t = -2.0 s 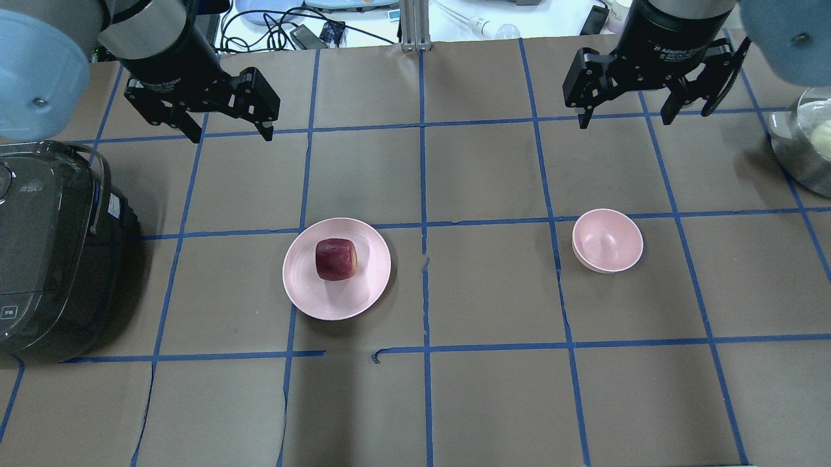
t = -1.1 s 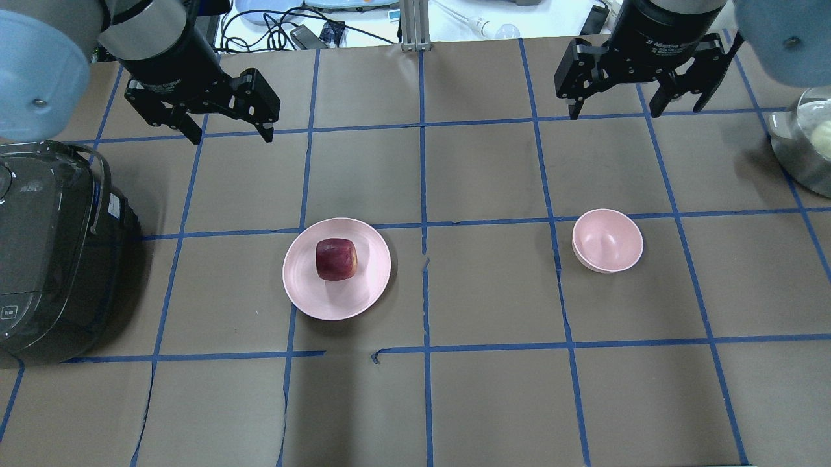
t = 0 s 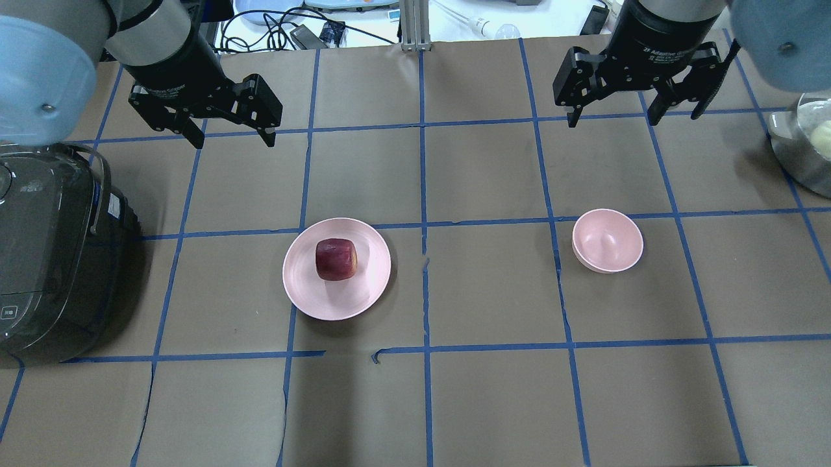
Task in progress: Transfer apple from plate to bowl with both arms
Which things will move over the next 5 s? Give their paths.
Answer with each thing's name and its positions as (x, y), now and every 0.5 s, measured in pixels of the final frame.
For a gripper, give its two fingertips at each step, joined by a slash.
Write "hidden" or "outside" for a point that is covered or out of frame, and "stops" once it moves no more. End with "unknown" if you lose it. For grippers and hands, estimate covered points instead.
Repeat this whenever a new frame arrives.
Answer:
red apple: (336, 259) (336, 259) (336, 259) (336, 259) (336, 259) (336, 259) (336, 252) (338, 242) (343, 231) (350, 231) (365, 231)
small pink bowl: (608, 241) (608, 241) (608, 241) (608, 241) (608, 241) (608, 241) (608, 241) (608, 240) (606, 233) (555, 230) (510, 240)
robot's left gripper: (204, 144)/(270, 141) (205, 143)/(271, 140) (221, 154)/(284, 152) (279, 196)/(331, 191) (305, 236)/(352, 233) (313, 255)/(359, 253) (322, 261)/(356, 260) (322, 243)/(357, 241) (328, 233)/(362, 231) (331, 232)/(365, 230) (346, 233)/(380, 229)
robot's right gripper: (573, 120)/(647, 120) (580, 123)/(653, 122) (663, 113)/(735, 106) (735, 120)/(805, 111) (682, 177)/(739, 172) (642, 222)/(689, 220) (628, 231)/(676, 230) (627, 238)/(651, 238) (632, 235)/(635, 235) (550, 226)/(553, 226) (518, 240)/(521, 240)

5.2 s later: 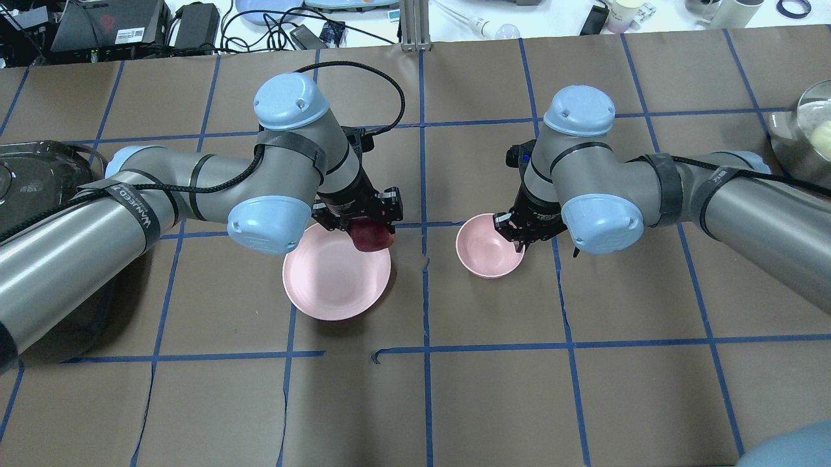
red apple: (371, 231) (409, 230) (437, 231) (465, 230) (487, 237) (495, 244) stops
robot's left gripper: (357, 234)/(392, 229) (395, 232)/(430, 225) (422, 234)/(457, 224) (451, 234)/(485, 222) (474, 241)/(507, 228) (477, 243)/(514, 227) (458, 214)/(504, 196) (366, 173)/(415, 159) (212, 143)/(274, 136) (166, 137)/(236, 128) (167, 140)/(238, 130)
robot's right gripper: (518, 247)/(520, 247) (516, 243)/(529, 242) (521, 185)/(573, 182) (543, 133)/(608, 129) (546, 112)/(614, 108) (547, 101)/(616, 96) stops

